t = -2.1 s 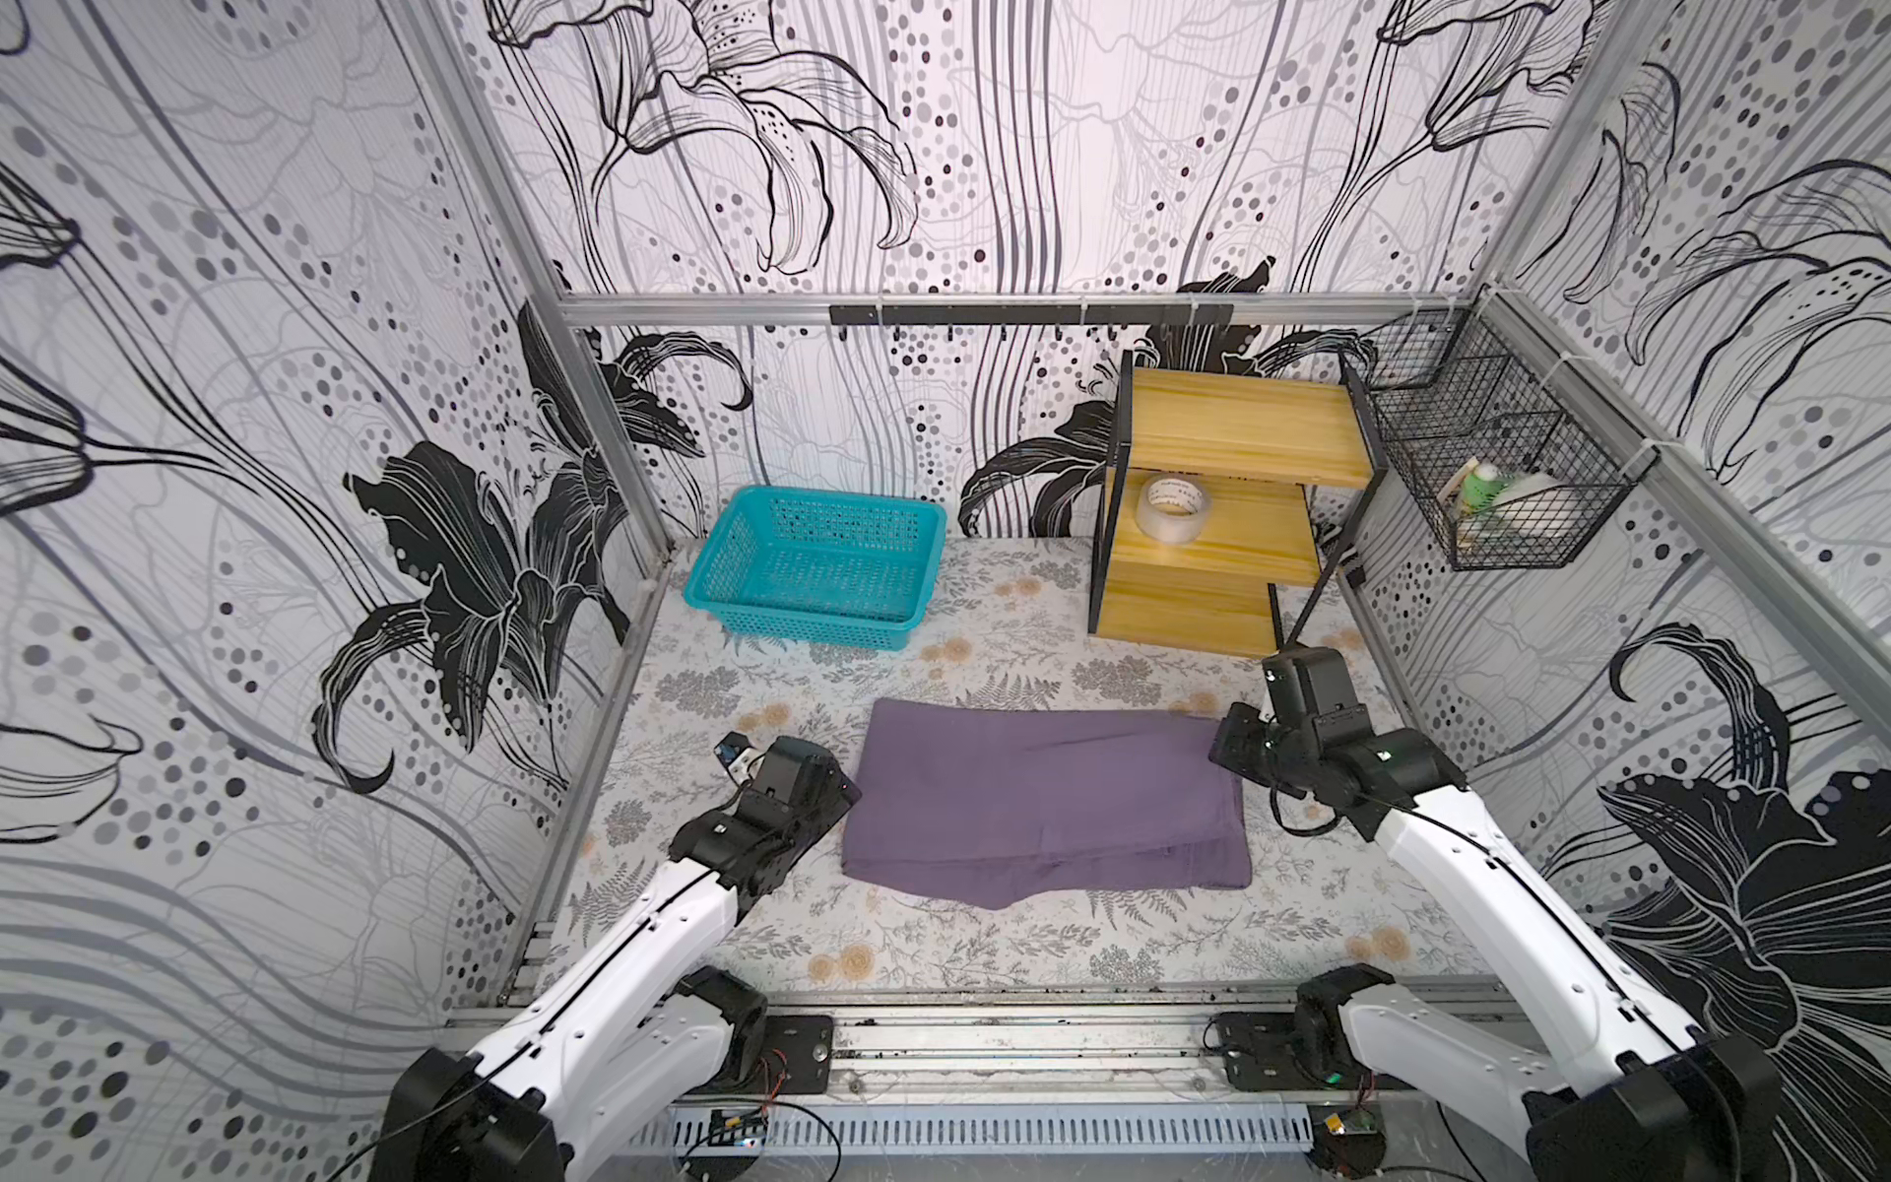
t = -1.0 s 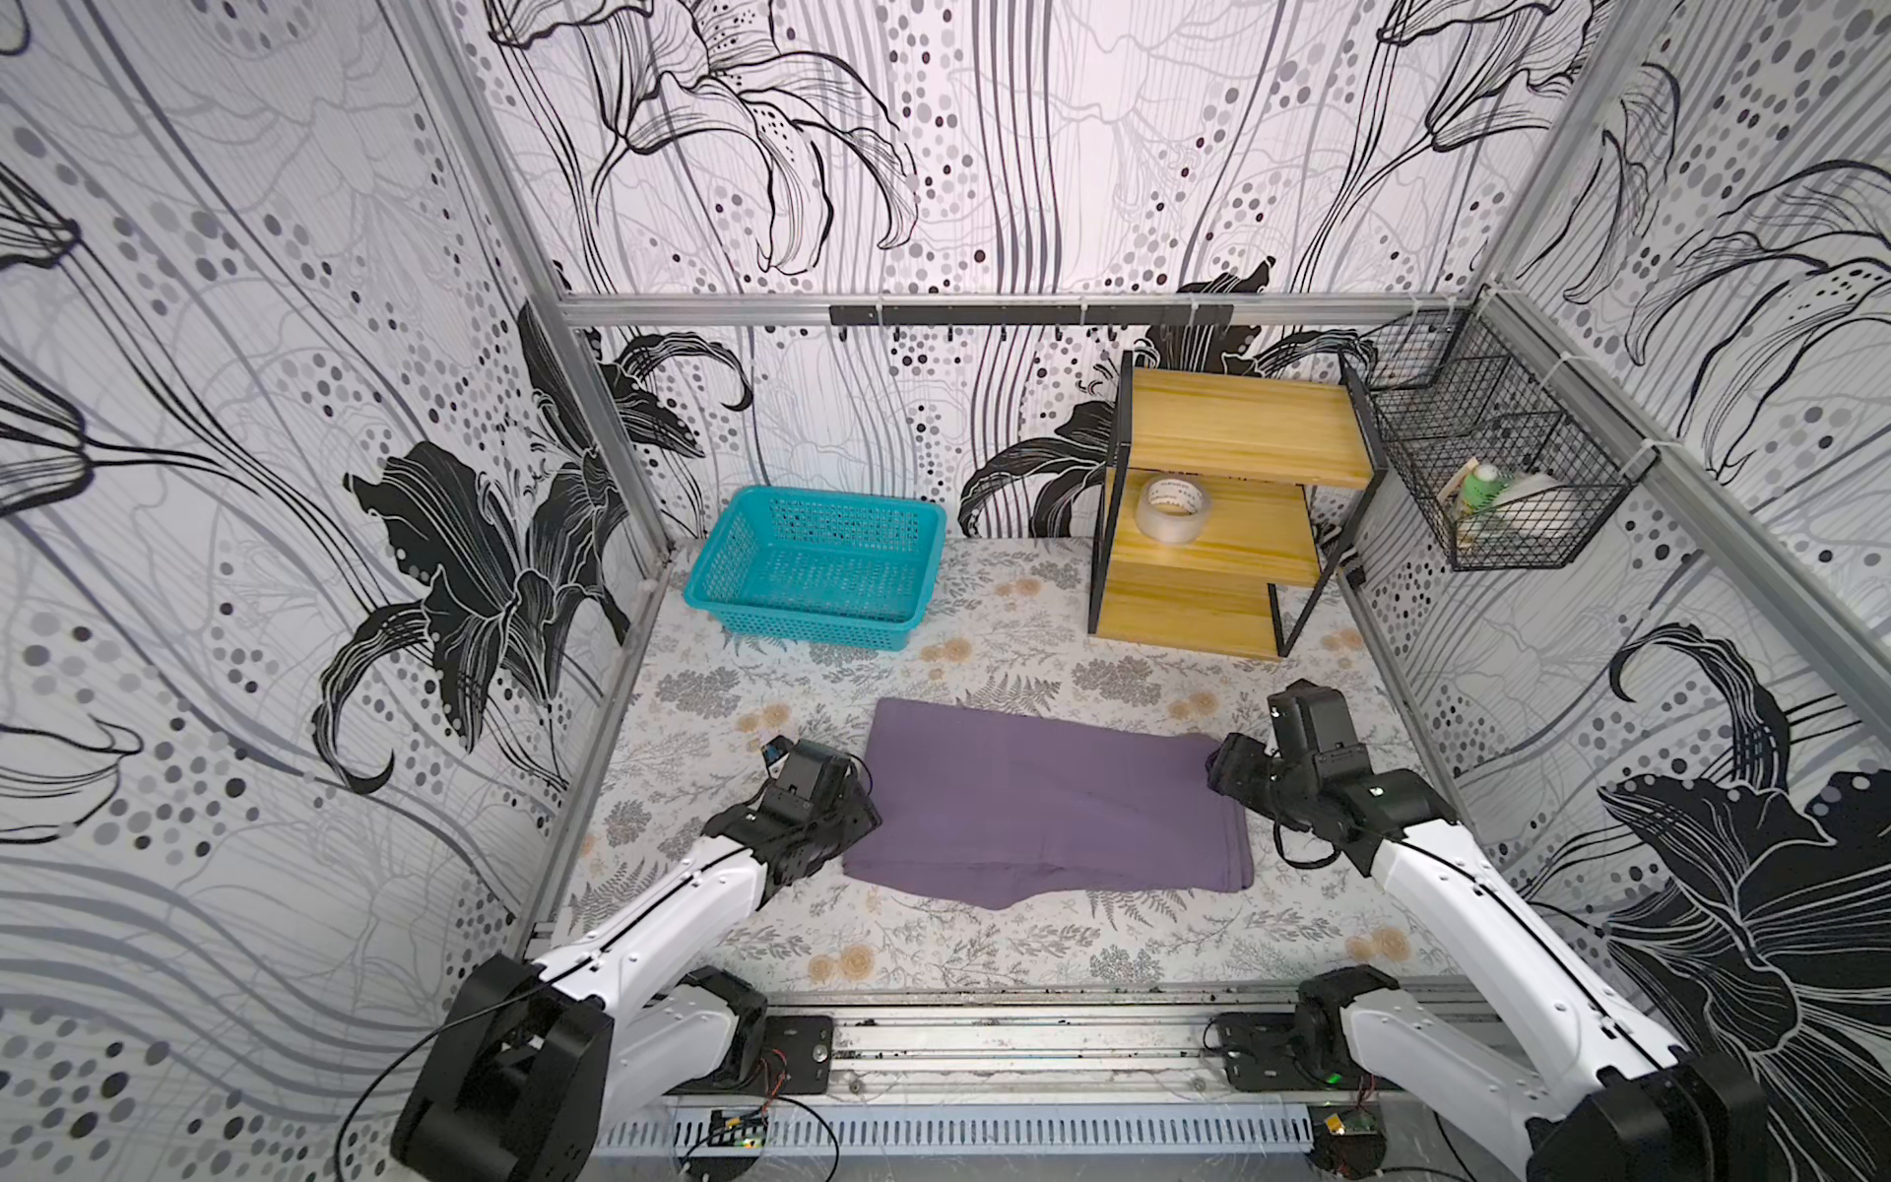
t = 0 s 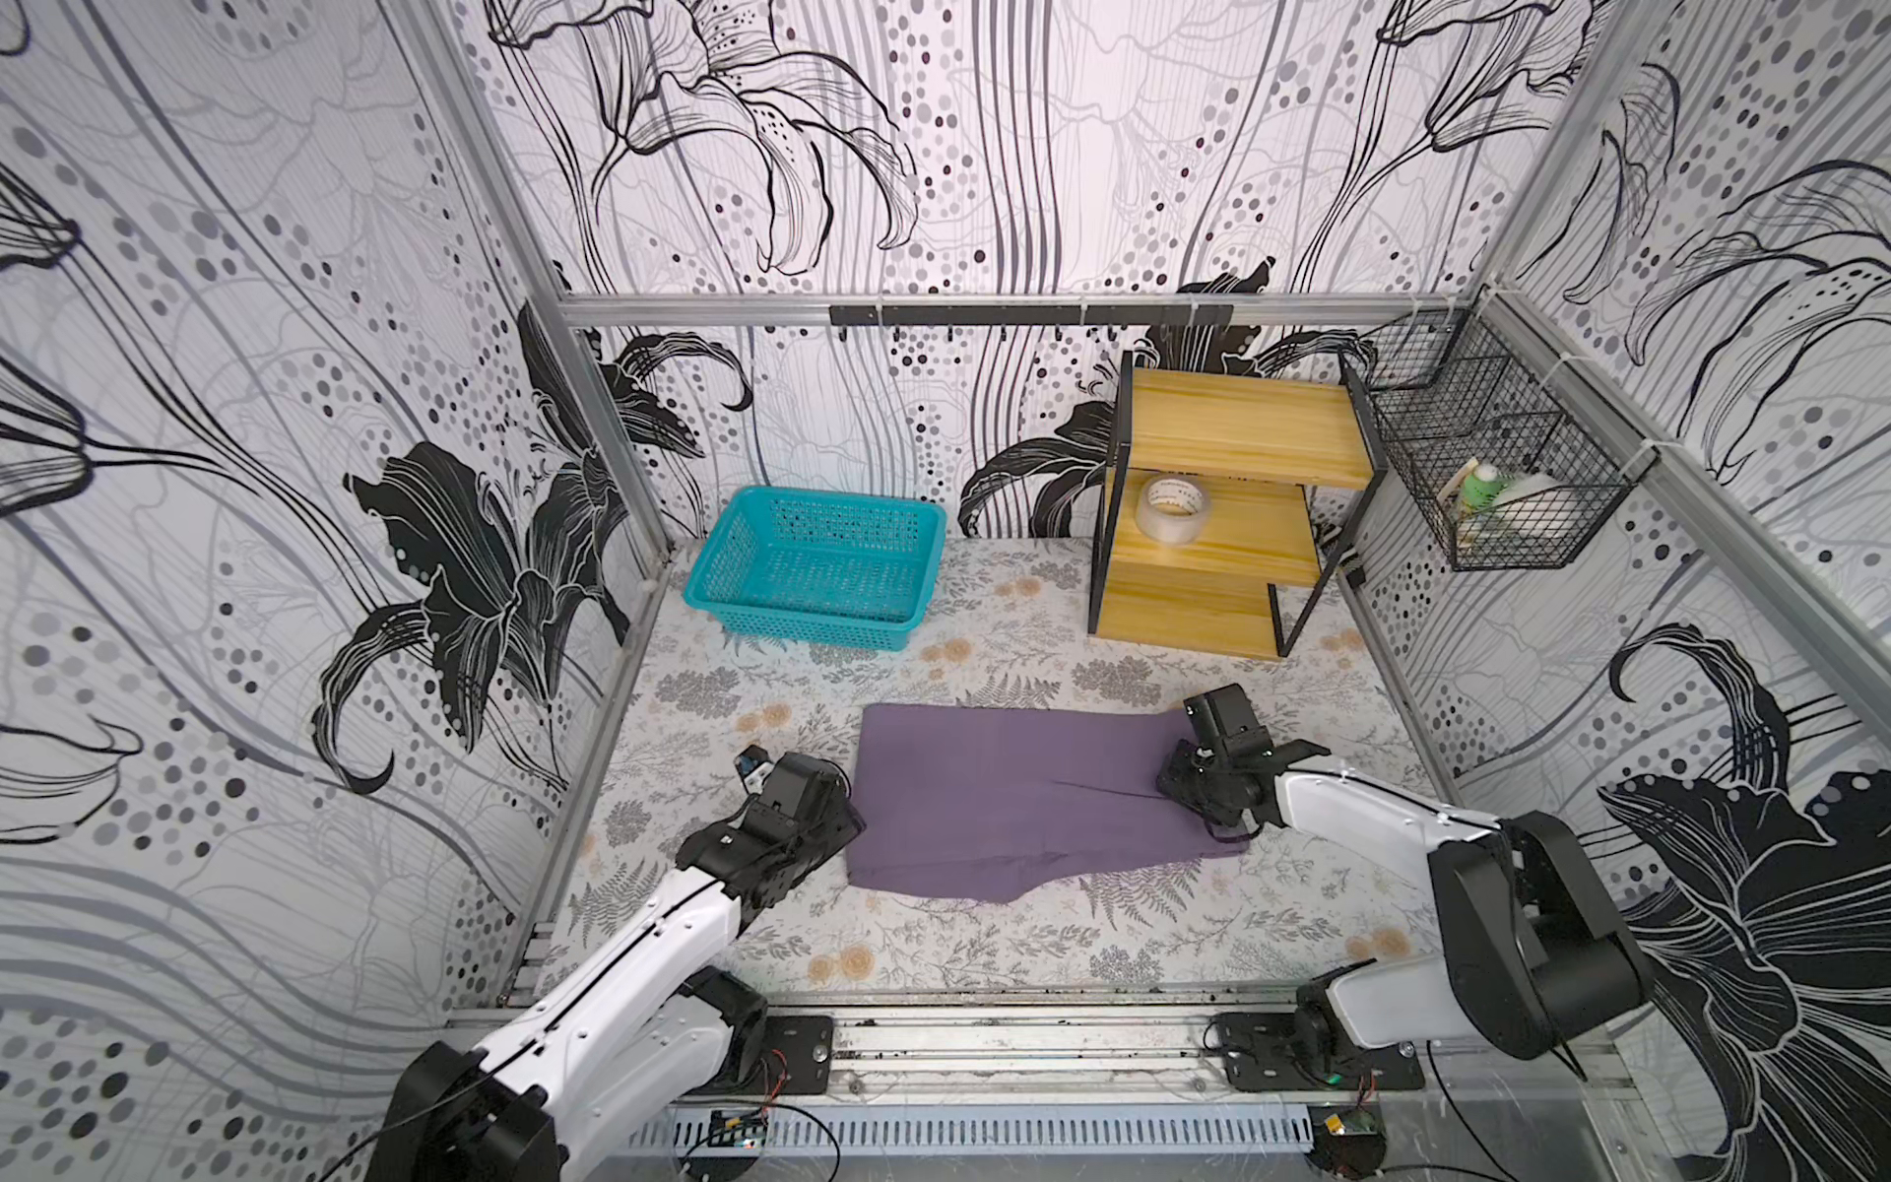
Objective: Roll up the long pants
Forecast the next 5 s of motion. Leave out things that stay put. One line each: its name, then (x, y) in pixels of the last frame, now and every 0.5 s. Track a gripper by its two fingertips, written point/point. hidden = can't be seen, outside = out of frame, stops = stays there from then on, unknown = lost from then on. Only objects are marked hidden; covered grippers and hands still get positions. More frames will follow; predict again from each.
purple long pants: (1034, 795) (1034, 795) (1029, 791) (999, 777) (922, 774) (942, 765) (957, 765) stops
robot's left gripper: (812, 839)/(852, 808) (825, 767)/(872, 742) (847, 774)/(870, 762) (828, 784)/(829, 783) (783, 847)/(784, 846) (828, 867)/(829, 866) (865, 892)/(874, 877) (775, 857)/(790, 817) (781, 878)/(799, 840) (829, 907)/(855, 859) (878, 906)/(900, 860)
robot's right gripper: (1159, 777)/(1187, 793) (1174, 713)/(1214, 735) (1160, 823)/(1192, 851) (1129, 786)/(1153, 804) (1045, 708)/(1068, 719) (1054, 676)/(1103, 686) (991, 814)/(1040, 777) (917, 910)/(946, 857) (919, 930)/(942, 884) (933, 910)/(935, 906) (947, 904)/(949, 901)

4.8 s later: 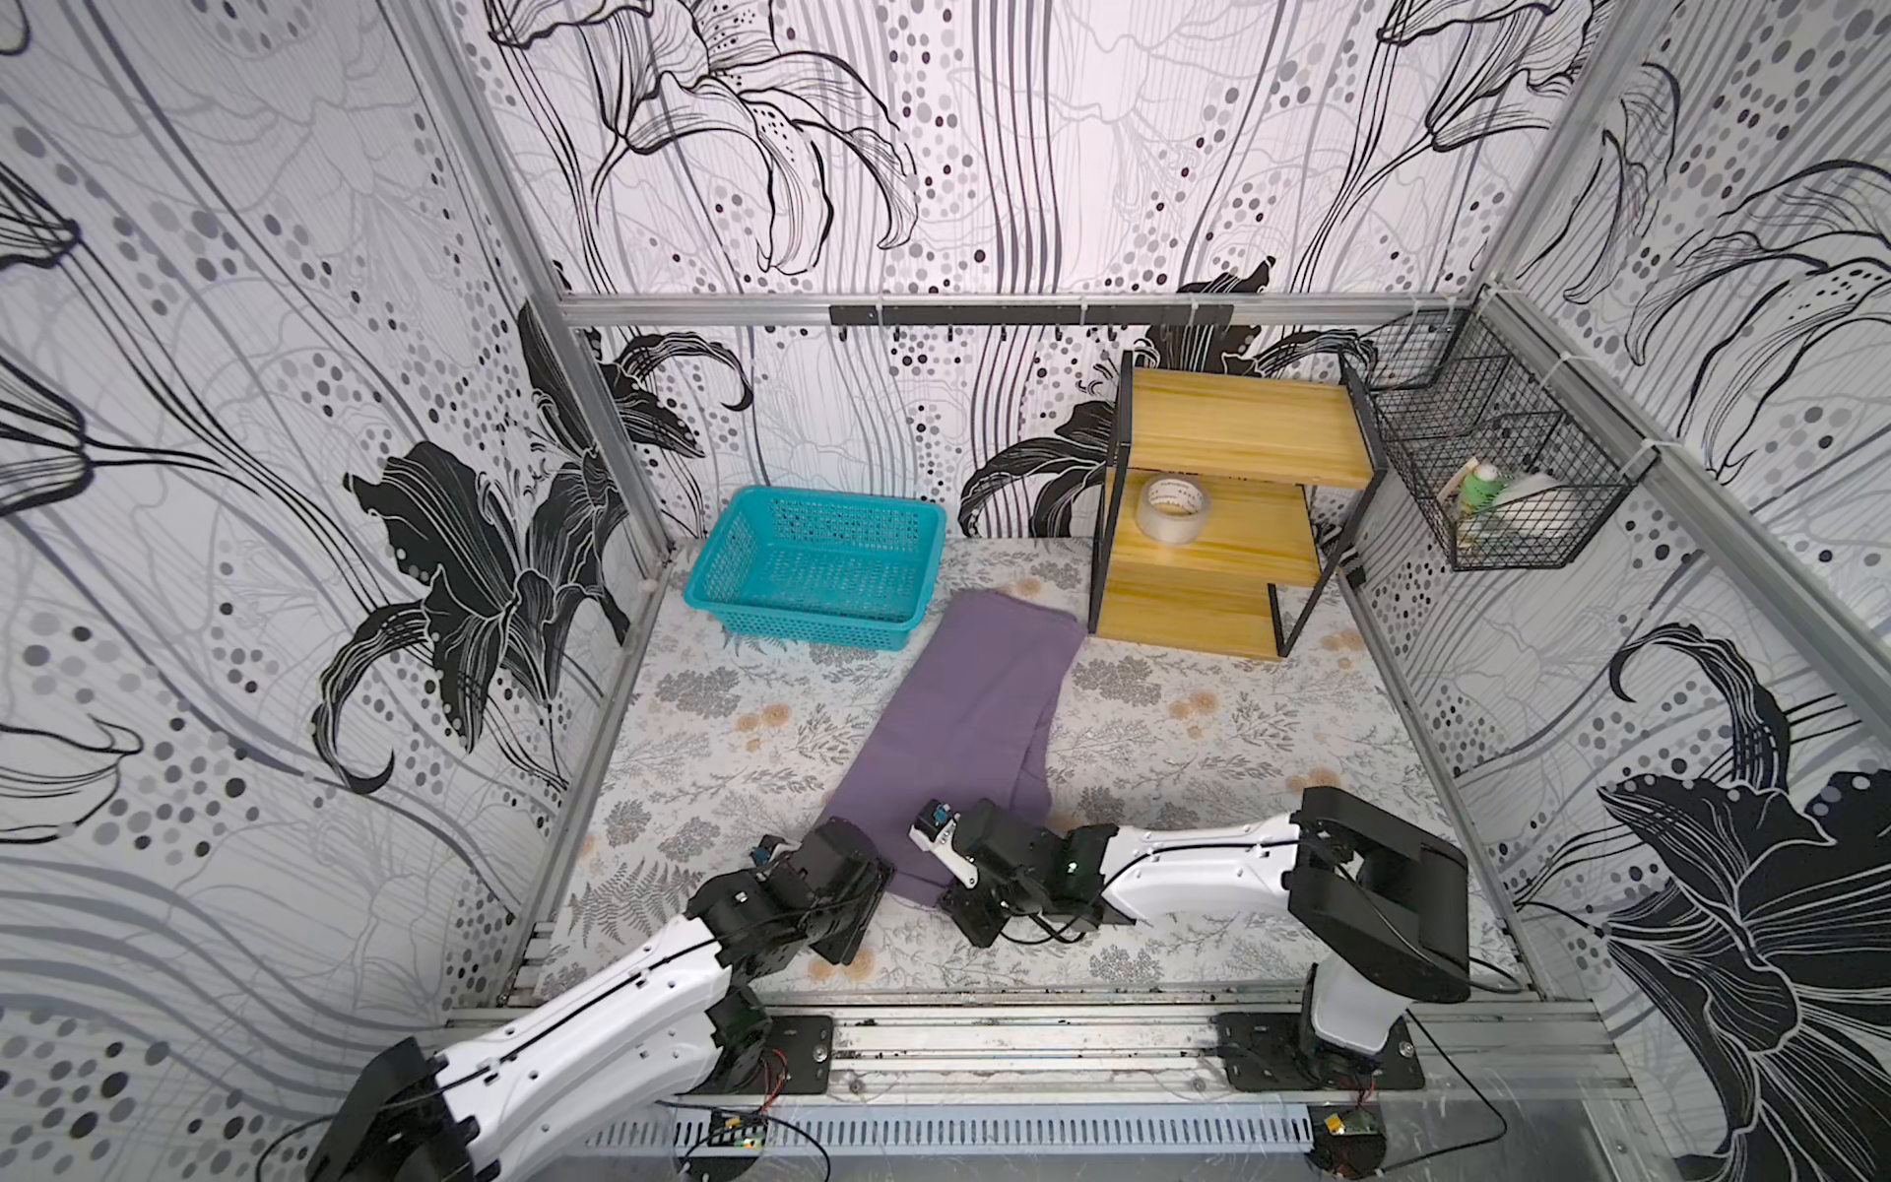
robot's left gripper: (865, 918)/(890, 868) (882, 877)/(886, 870) (881, 876)/(883, 873) (876, 882)/(887, 858) (857, 878)/(891, 814) (899, 882)/(929, 839) (905, 868)/(932, 829) (884, 851)/(916, 802) (883, 872)/(911, 832) (887, 843)/(906, 818) (889, 839)/(906, 817)
robot's right gripper: (943, 903)/(946, 900) (960, 904)/(963, 901) (928, 925)/(947, 875) (945, 908)/(946, 904) (947, 883)/(950, 880) (954, 859)/(957, 858) (961, 865)/(964, 865) (968, 864)/(971, 864) (968, 863)/(971, 864) (977, 843)/(995, 842) (964, 872)/(990, 838)

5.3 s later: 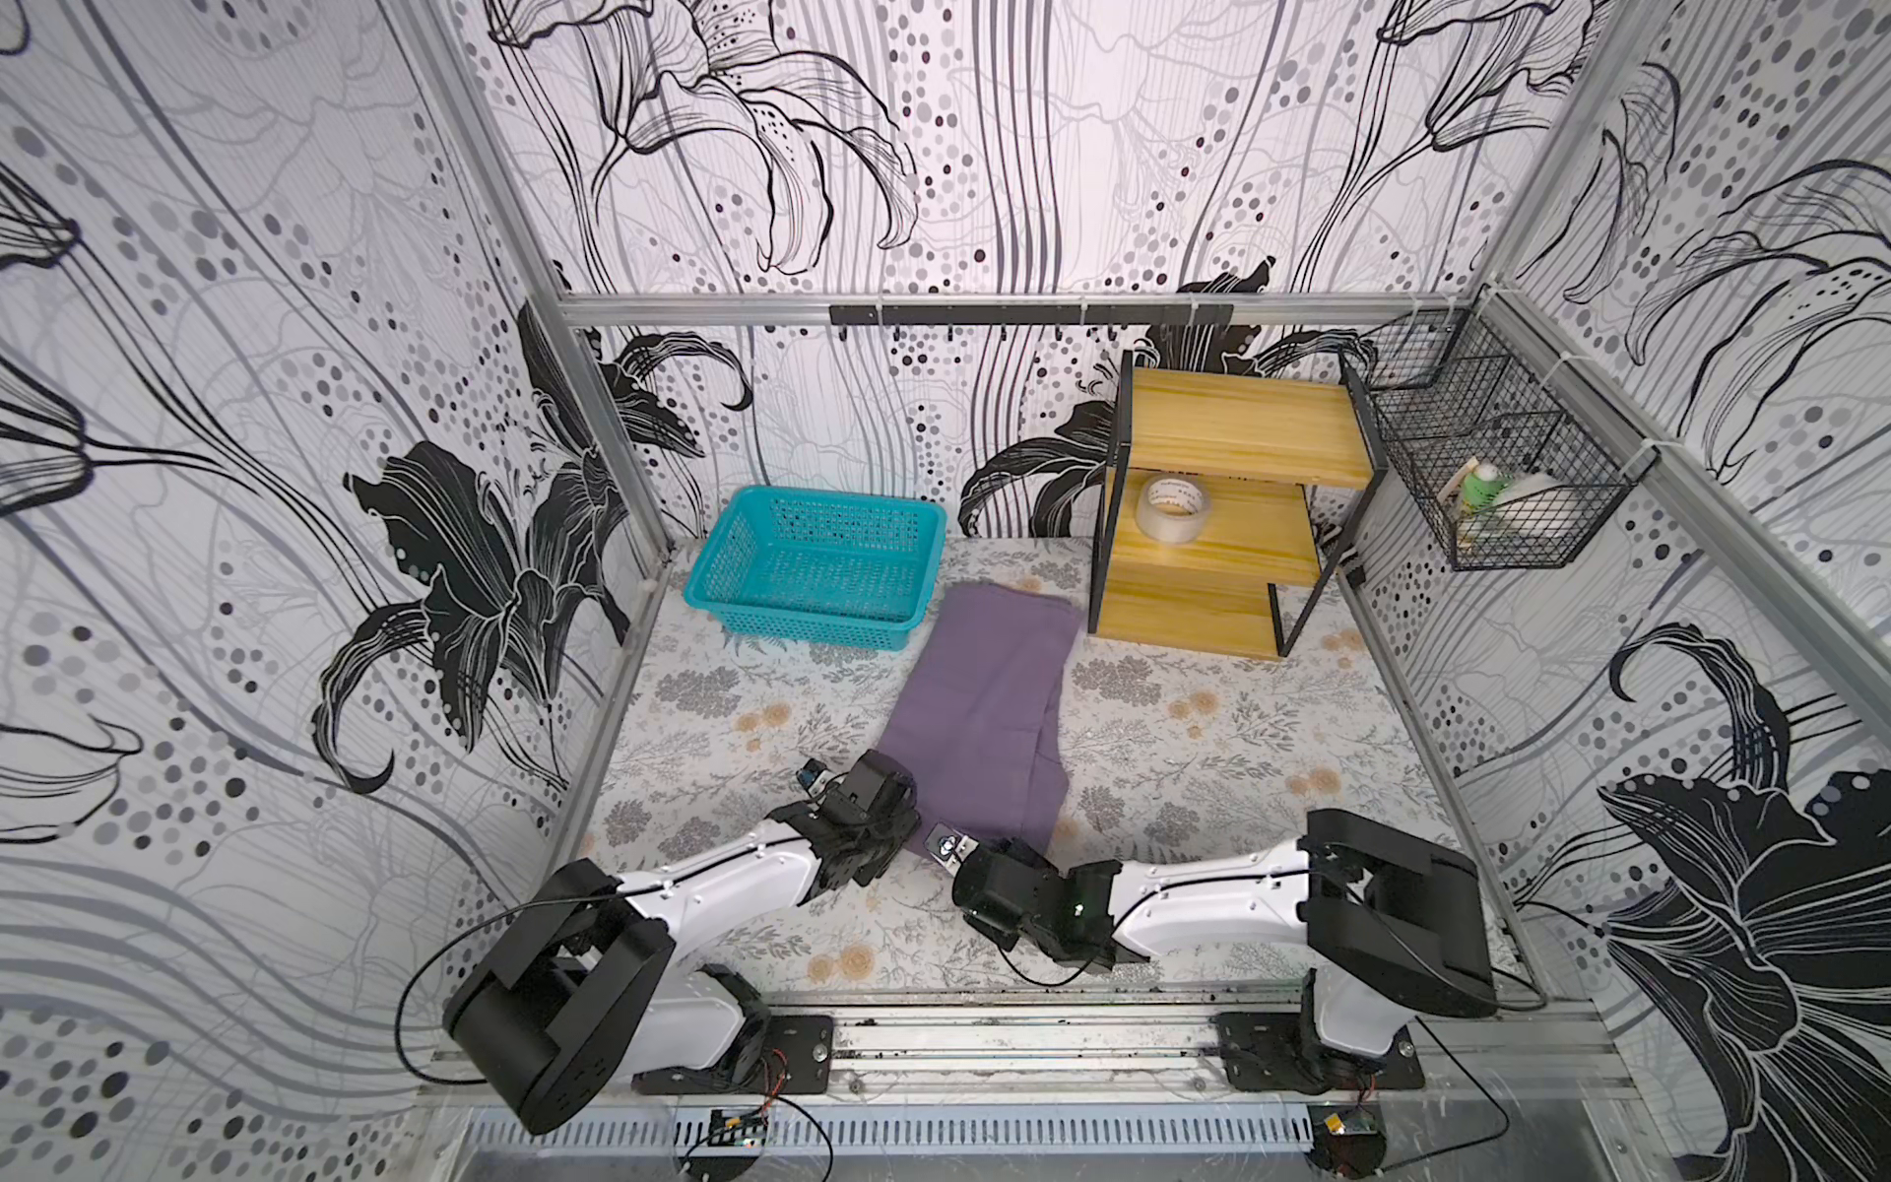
robot's left gripper: (888, 838)/(906, 815) (870, 849)/(893, 818) (892, 878)/(926, 827) (892, 845)/(905, 821) (895, 841)/(899, 835) (896, 842)/(899, 836) (883, 846)/(906, 806) (881, 852)/(914, 799) (891, 859)/(923, 815) (905, 833)/(919, 815) (905, 833)/(919, 815)
robot's right gripper: (970, 887)/(989, 856) (974, 860)/(978, 854) (954, 863)/(958, 859) (961, 878)/(965, 876) (940, 886)/(969, 831) (961, 908)/(980, 860) (969, 873)/(974, 866) (966, 856)/(970, 852) (969, 851)/(972, 850) (980, 824)/(1008, 812) (964, 863)/(990, 819)

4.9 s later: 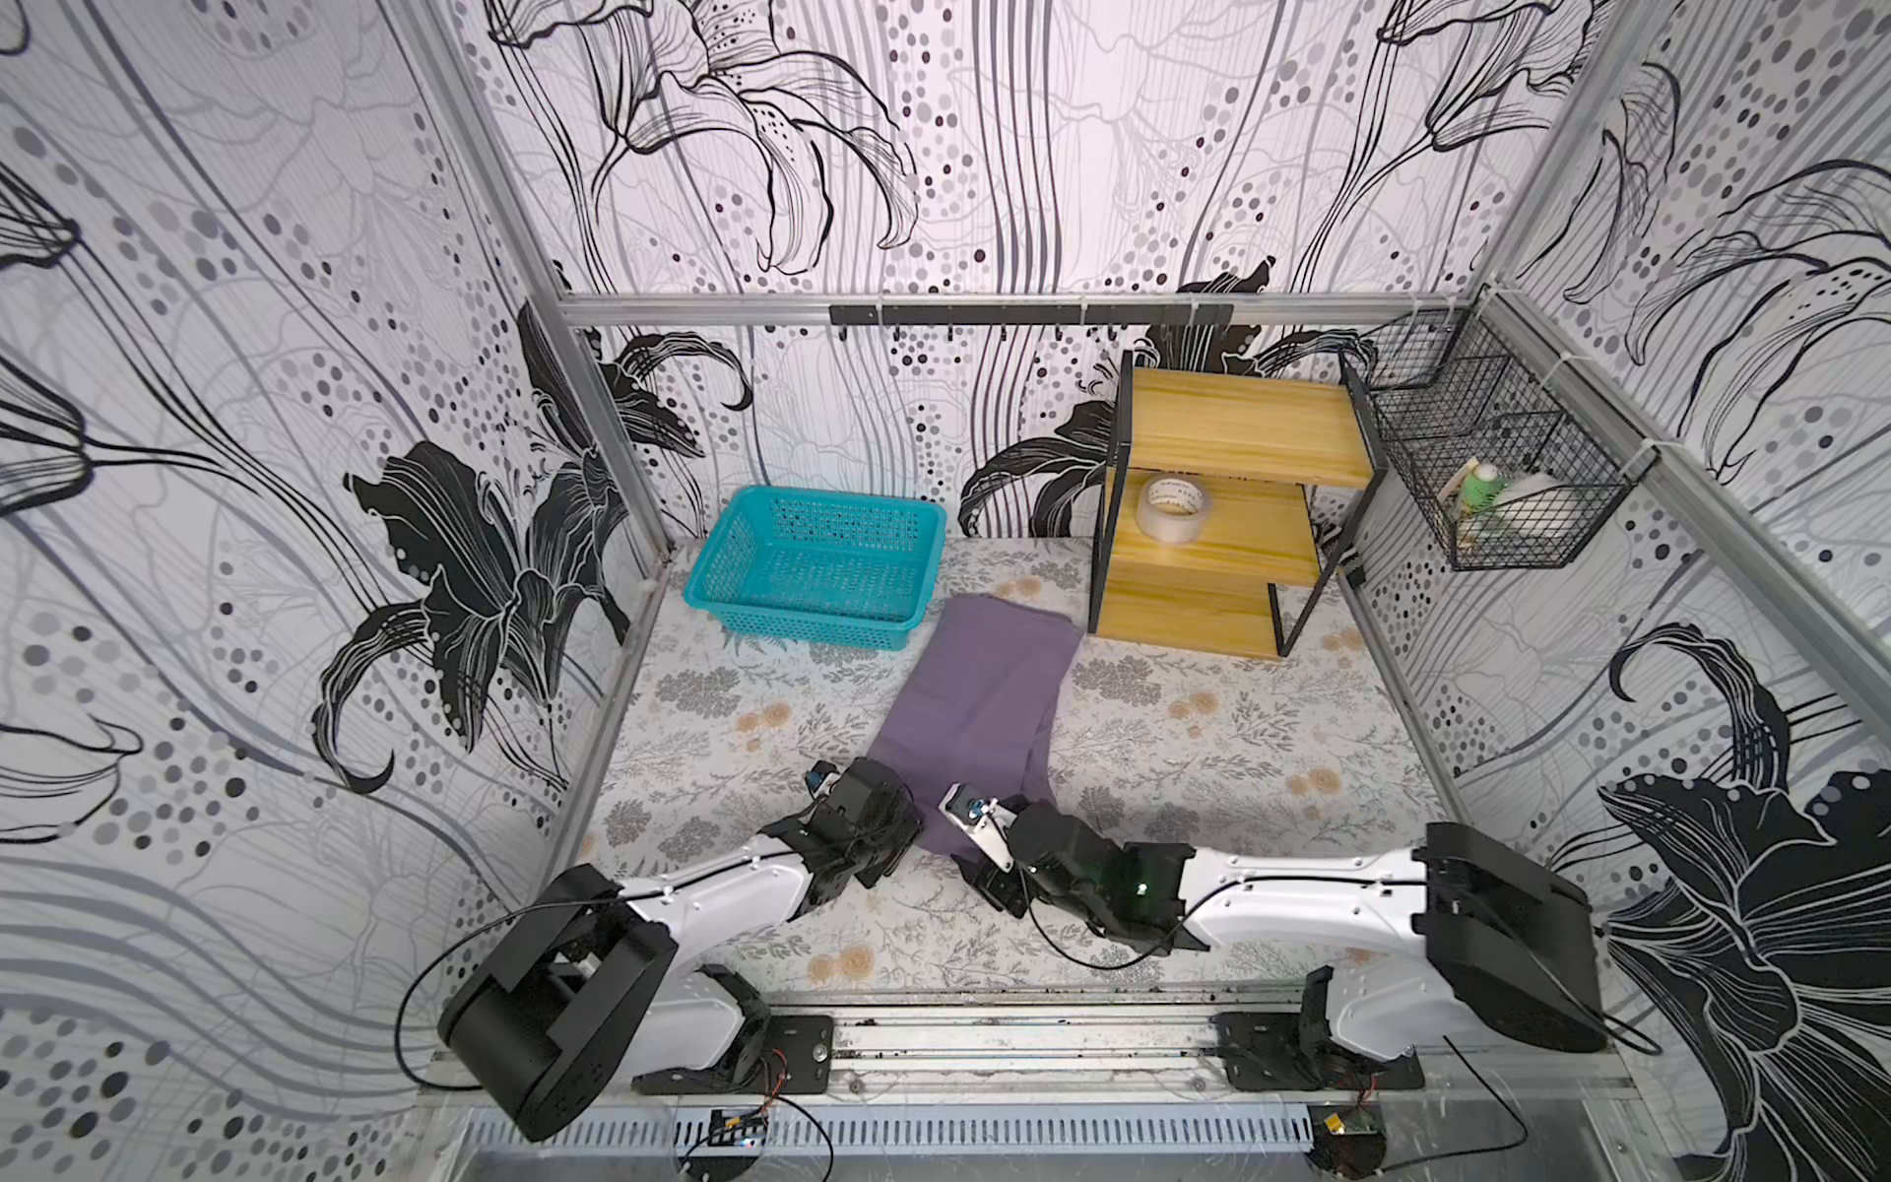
robot's right gripper: (957, 857)/(985, 812) (973, 852)/(979, 841) (975, 845)/(980, 839) (981, 856)/(985, 854) (977, 827)/(1005, 801) (981, 863)/(1002, 825) (973, 855)/(980, 844) (978, 861)/(985, 855) (981, 854)/(1005, 835) (983, 876)/(1005, 836) (981, 859)/(988, 848)

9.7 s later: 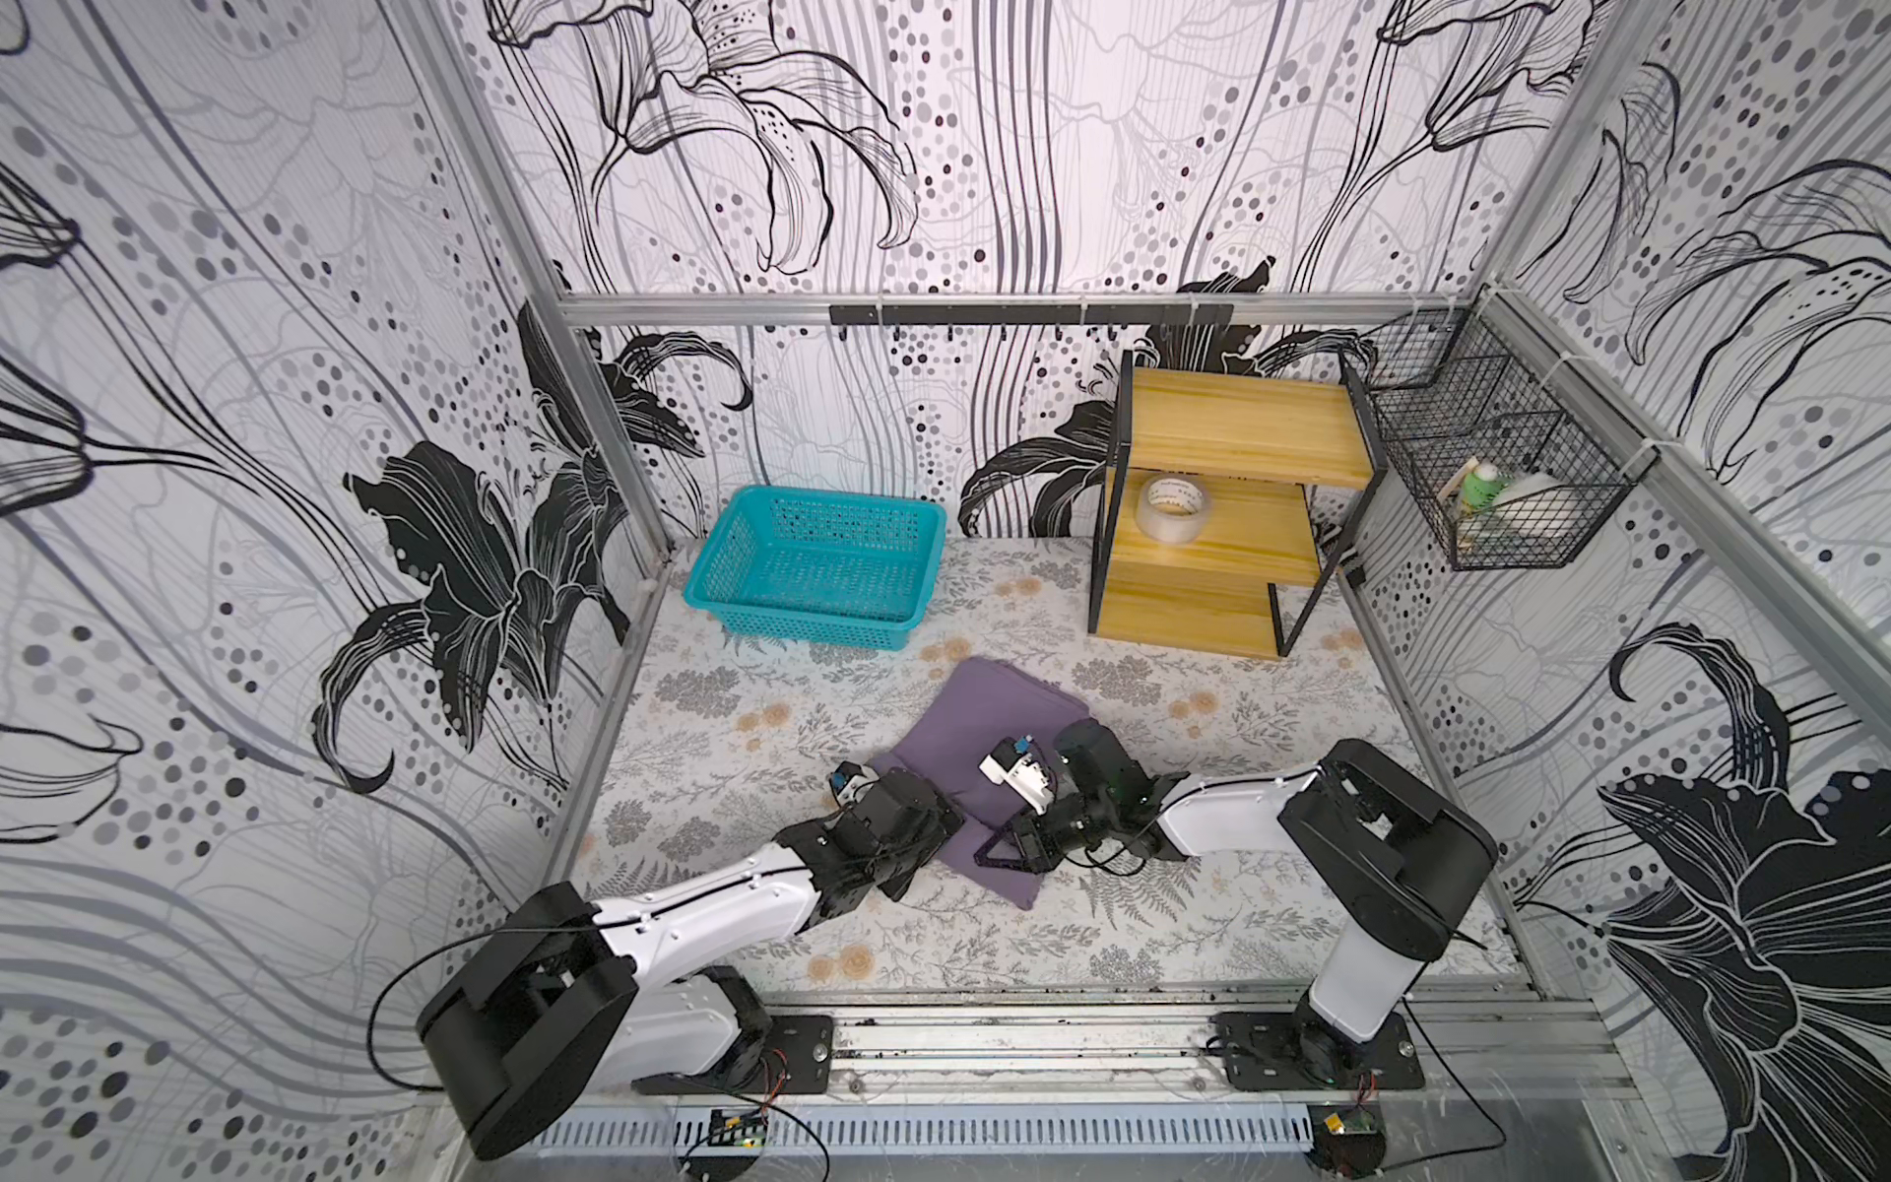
robot's right gripper: (978, 859)/(984, 855) (983, 862)/(989, 858) (981, 871)/(1010, 829) (981, 874)/(994, 848) (983, 852)/(991, 841) (979, 876)/(984, 871) (970, 859)/(1002, 820) (969, 890)/(986, 860) (976, 851)/(985, 840) (980, 869)/(989, 861) (968, 875)/(996, 827)

